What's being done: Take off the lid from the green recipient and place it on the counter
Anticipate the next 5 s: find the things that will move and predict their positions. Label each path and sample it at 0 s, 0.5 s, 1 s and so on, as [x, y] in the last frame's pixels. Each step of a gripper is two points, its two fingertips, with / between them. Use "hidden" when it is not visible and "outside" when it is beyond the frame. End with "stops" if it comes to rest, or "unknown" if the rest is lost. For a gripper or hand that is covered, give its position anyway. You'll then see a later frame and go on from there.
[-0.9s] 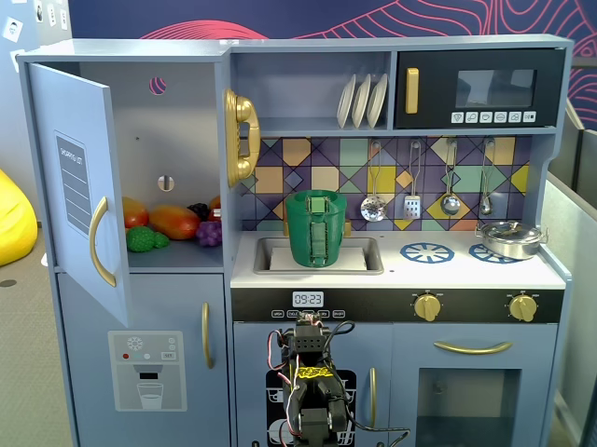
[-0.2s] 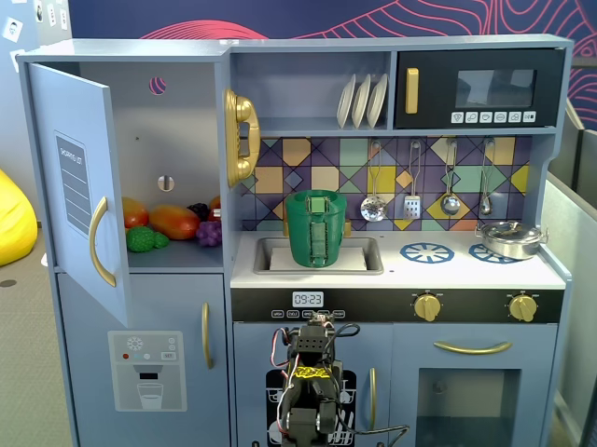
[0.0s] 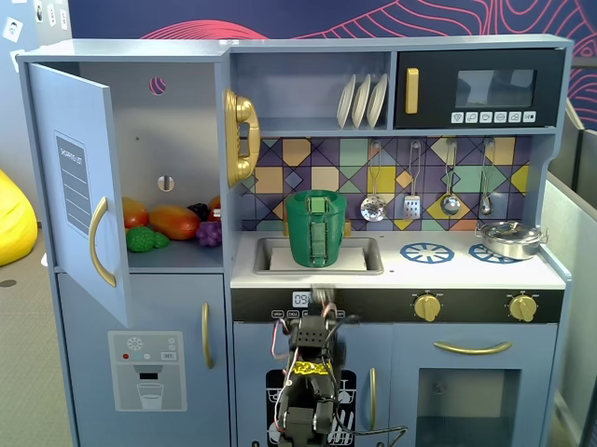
green plastic lid: [316, 202] [316, 202] [316, 202] [316, 202] [316, 202] [316, 202] [344, 190] [391, 193] [420, 236] [424, 255] [423, 258]
black robot gripper: [318, 318]/[328, 318] [303, 241]/[326, 241] [307, 217]/[333, 217] [309, 207]/[332, 207] [310, 203]/[326, 203] [311, 203]/[326, 203] [333, 190]/[348, 191] [375, 192]/[390, 194] [403, 234]/[418, 237] [407, 255]/[422, 258] [379, 260]/[395, 264]

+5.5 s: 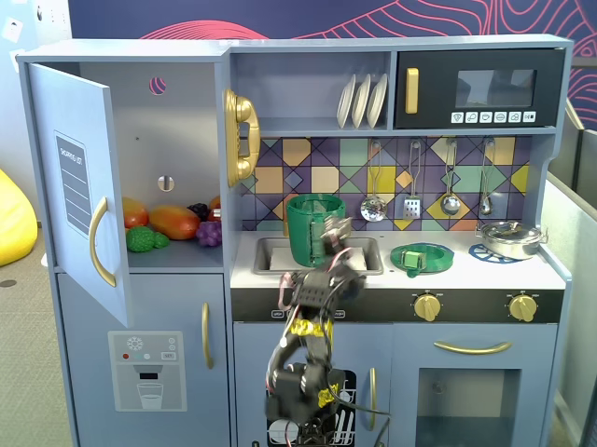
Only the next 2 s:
black robot gripper: [342, 264]/[361, 267] [313, 310]/[324, 310] [310, 326]/[316, 326] stops

